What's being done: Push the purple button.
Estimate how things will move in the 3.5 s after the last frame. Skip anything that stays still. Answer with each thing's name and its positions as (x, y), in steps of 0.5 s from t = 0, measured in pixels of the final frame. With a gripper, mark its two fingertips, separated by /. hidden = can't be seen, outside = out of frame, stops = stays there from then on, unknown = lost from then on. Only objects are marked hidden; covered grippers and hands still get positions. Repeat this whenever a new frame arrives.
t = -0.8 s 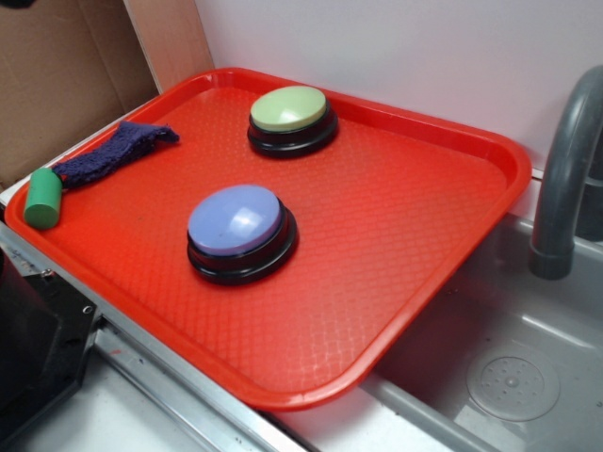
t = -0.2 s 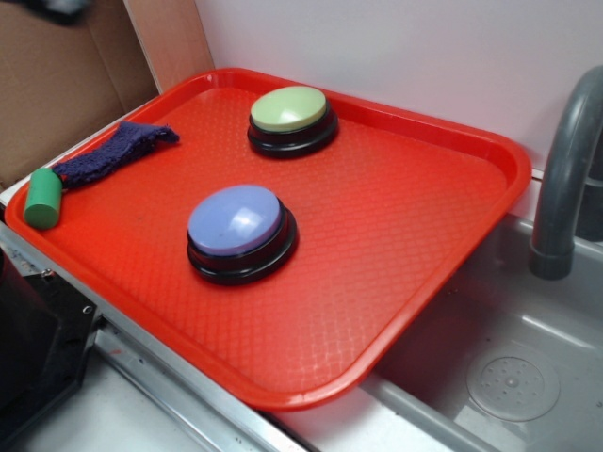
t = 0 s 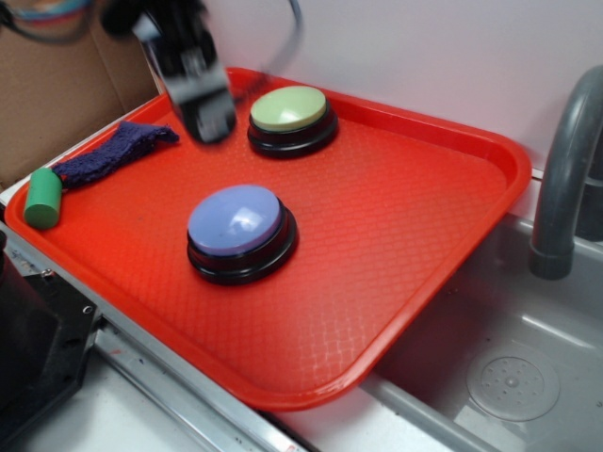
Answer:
robot's right gripper: (170, 72)/(205, 114) (215, 167)/(238, 219) (208, 149)/(230, 196) (222, 191)/(243, 239) (226, 191)/(246, 241) (183, 113)/(201, 159) (172, 108)/(193, 152) (142, 96)/(173, 134)

